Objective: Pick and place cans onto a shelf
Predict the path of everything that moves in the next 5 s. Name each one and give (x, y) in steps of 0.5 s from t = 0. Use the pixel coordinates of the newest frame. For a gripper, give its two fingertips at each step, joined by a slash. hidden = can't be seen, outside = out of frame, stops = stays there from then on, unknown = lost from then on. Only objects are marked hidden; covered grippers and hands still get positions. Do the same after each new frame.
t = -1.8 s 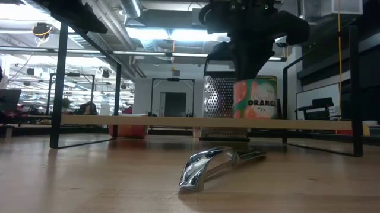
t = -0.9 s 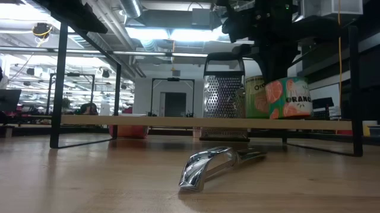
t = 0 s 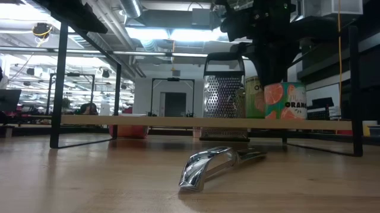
robot's left gripper: (107, 30)/(105, 27) (108, 30)/(105, 27) (108, 30)/(105, 27) (116, 7)/(113, 2) outside outside outside outside outside outside outside
robot's right gripper: (271, 92)/(265, 92) (271, 80)/(264, 80) (287, 31)/(281, 35) (288, 10)/(282, 14) (248, 4)/(243, 5) (222, 16)/(216, 18) (222, 24)/(216, 25) (227, 27)/(220, 29) stops

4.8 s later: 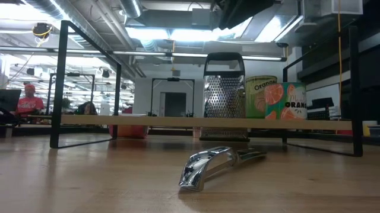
short yellow pineapple rings can: hidden hidden hidden hidden hidden hidden (220, 50) (221, 66) (223, 86) (224, 103) (224, 108)
robot's left gripper: outside outside outside outside outside outside (218, 27)/(218, 27) (214, 83)/(214, 83) (213, 88)/(213, 88) (213, 96)/(212, 96) (215, 95)/(213, 96)
robot's right gripper: (227, 27)/(220, 29) (233, 27)/(226, 29) (257, 9)/(250, 11) (264, 12)/(256, 14) (264, 12)/(256, 14) (264, 12)/(257, 14) (267, 15)/(260, 18) (267, 17)/(260, 20) (273, 21)/(265, 24) (301, 39)/(291, 41) (300, 37)/(290, 40)

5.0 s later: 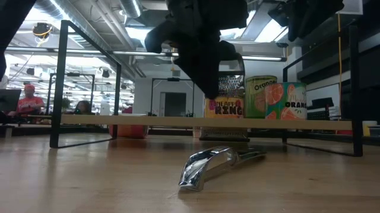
tall green and red pineapple can: hidden hidden hidden hidden hidden hidden hidden hidden hidden (18, 41) (172, 22)
robot's left gripper: (215, 95)/(213, 96) (219, 82)/(218, 82) (172, 24)/(171, 23) outside outside outside outside outside outside outside outside
robot's right gripper: (300, 37)/(290, 40) (299, 37)/(289, 40) (297, 36)/(288, 39) (294, 34)/(285, 37) (293, 33)/(284, 36) (293, 33)/(284, 36) (293, 33)/(284, 36) (292, 33)/(283, 35) (292, 32)/(283, 35) (292, 32)/(283, 35) (294, 25)/(285, 28)

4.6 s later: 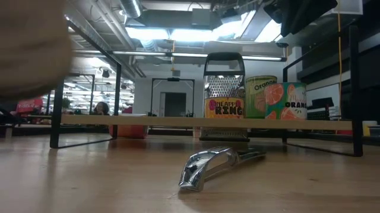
tall green and red pineapple can: (18, 41) (228, 15) (247, 8) (239, 4) (225, 32) (214, 68) (208, 93) (208, 94) (207, 95) stops
robot's left gripper: outside outside outside outside (214, 4)/(214, 4) (202, 56)/(202, 56) (202, 71)/(202, 71) (202, 71)/(202, 71) (202, 71)/(202, 70) (206, 68)/(206, 68) (190, 55)/(190, 55)
robot's right gripper: (292, 32)/(283, 35) (299, 13)/(290, 17) outside outside/(302, 0) outside/(302, 1) (306, 3)/(299, 6) (298, 23)/(292, 26) (298, 28)/(292, 31) (298, 28)/(292, 31) (298, 28)/(292, 30) (288, 4)/(282, 8)

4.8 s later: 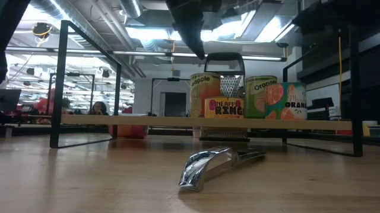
tall green and red pineapple can: (205, 96) (205, 96) (205, 96) (207, 95) (212, 95) (217, 95) stops
robot's left gripper: (201, 56)/(201, 56) (179, 67)/(179, 67) (181, 86)/(181, 86) (189, 90)/(189, 90) (192, 88)/(192, 88) (197, 85)/(197, 85) (191, 56)/(191, 56) (149, 29)/(149, 29) (122, 69)/(122, 69) (117, 75)/(121, 74) (111, 99)/(116, 96)
robot's right gripper: (299, 19)/(292, 22) (270, 3)/(265, 7) (232, 29)/(229, 31) (217, 65)/(216, 66) (217, 70)/(216, 71) (216, 71)/(216, 72) (219, 56)/(219, 58) (228, 45)/(227, 46) stops

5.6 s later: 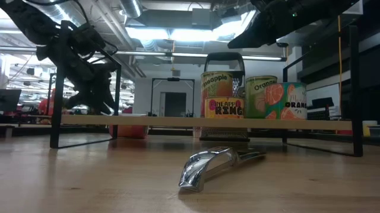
teal orange-print can: (286, 102) (286, 102) (287, 102) (289, 102) (291, 102) stops
red and white pineapple can: (129, 126) (129, 126) (131, 126) (133, 126) (135, 125) (137, 116) (154, 85) (160, 66) (167, 47) (160, 48) (131, 80)
tall green orange can: (261, 98) (261, 98) (263, 98) (265, 98) (266, 98) stops
wooden shelf with black frame: (205, 115) (205, 115) (207, 115) (210, 115) (211, 115) (212, 115) stops
robot's left gripper: (112, 110)/(116, 107) (113, 112)/(117, 107) (119, 116)/(123, 112) (124, 117)/(128, 113) (125, 117)/(126, 115) (129, 111)/(130, 110) (146, 75)/(146, 75) (151, 23)/(151, 23) (159, 6)/(159, 6) (141, 36)/(141, 36) (113, 59)/(113, 59)
robot's right gripper: (229, 45)/(228, 46) (229, 45)/(228, 46) (229, 45)/(228, 46) (229, 45)/(228, 46) (229, 45)/(228, 46) (229, 45)/(228, 47) (229, 45)/(228, 47) (229, 45)/(228, 47) (229, 42)/(228, 44) (233, 26)/(232, 29) (235, 25)/(233, 28)

